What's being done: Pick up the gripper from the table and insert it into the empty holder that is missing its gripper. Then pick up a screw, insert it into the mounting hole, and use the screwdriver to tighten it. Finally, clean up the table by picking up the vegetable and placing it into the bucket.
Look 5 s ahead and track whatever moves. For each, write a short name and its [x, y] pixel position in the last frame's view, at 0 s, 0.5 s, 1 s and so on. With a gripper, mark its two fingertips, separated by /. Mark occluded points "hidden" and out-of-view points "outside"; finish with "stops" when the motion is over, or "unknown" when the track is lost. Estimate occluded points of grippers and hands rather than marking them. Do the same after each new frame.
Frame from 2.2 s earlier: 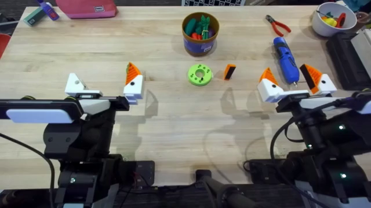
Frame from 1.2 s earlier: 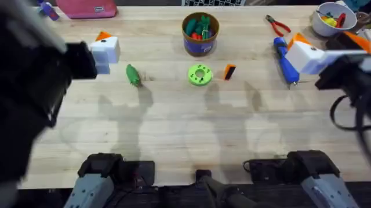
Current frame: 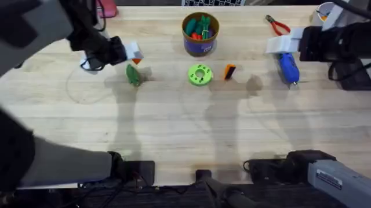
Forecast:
green toy vegetable: [133, 76] [128, 78] [127, 78] stops
robot's left gripper: [114, 71]/[138, 62] [126, 79]/[141, 72] [134, 76]/[134, 76] [119, 42]/[126, 39] [102, 52]/[136, 41] [101, 61]/[137, 53] [102, 46]/[138, 39] [119, 41]/[152, 42] [155, 68]/[180, 88] [162, 81]/[183, 105] [170, 89]/[188, 117]

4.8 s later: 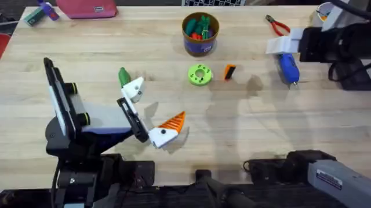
orange gripper finger with black pad: [230, 72] [230, 72] [230, 72] [230, 72] [230, 72] [230, 72] [230, 72] [230, 72] [230, 72] [229, 72] [229, 54]
robot's left gripper: [167, 85]/[186, 112] [172, 90]/[189, 120] stops
robot's right gripper: [273, 49]/[305, 50] [273, 49]/[305, 50] [273, 49]/[305, 50] [273, 49]/[305, 50] [273, 49]/[304, 55] [235, 52]/[267, 58] [220, 54]/[247, 62] [221, 65]/[245, 70] [223, 68]/[238, 71] [231, 70]/[231, 70] [234, 58]/[234, 58]

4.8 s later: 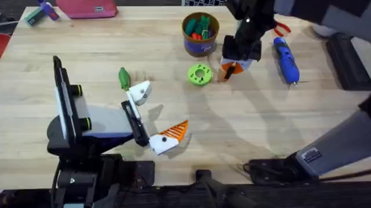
orange gripper finger with black pad: [229, 71] [230, 29] [213, 32] [200, 56] [191, 81] [180, 89] [169, 90] [167, 93] [163, 94] [161, 93] [158, 92]
robot's right gripper: [232, 69]/[232, 69] [235, 29]/[235, 29] [215, 26]/[215, 26] [211, 61]/[211, 61] [199, 88]/[199, 88] [190, 86]/[190, 86] [179, 89]/[179, 89] [178, 91]/[178, 91] [174, 92]/[174, 92] [172, 92]/[172, 92] [168, 90]/[168, 90]

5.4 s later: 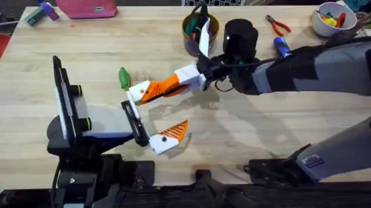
robot's right gripper: [163, 90]/[163, 90] [158, 90]/[158, 90] [158, 90]/[158, 90] [153, 83]/[160, 94] [173, 73]/[188, 86] [201, 64]/[229, 67] [194, 81]/[219, 80] [192, 74]/[215, 72] [194, 78]/[212, 76] [198, 79]/[210, 77] [203, 78]/[205, 77]

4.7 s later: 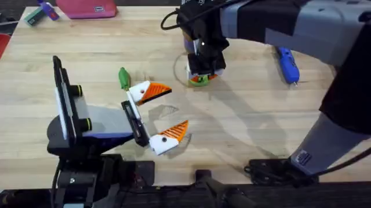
small black screw: [202, 79] [203, 75] [204, 72] [194, 68] [182, 64] [170, 60] hidden hidden hidden hidden hidden
robot's right gripper: [200, 79]/[208, 77] [203, 78]/[203, 78] [204, 74]/[204, 74] [208, 42]/[208, 42] [200, 30]/[200, 30] [173, 52]/[173, 52] [148, 71]/[148, 71] [140, 80]/[140, 80] [141, 82]/[141, 82] [141, 83]/[141, 83] [140, 85]/[140, 85]

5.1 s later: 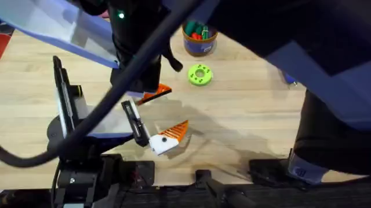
robot's right gripper: [140, 85]/[140, 85] [140, 85]/[140, 85] [141, 87]/[141, 87] [141, 87]/[141, 87] [141, 89]/[141, 89] [141, 89]/[141, 89] [136, 98]/[148, 62] [152, 54]/[181, 24] [230, 55]/[264, 45] [271, 64]/[304, 66] [285, 61]/[319, 68]

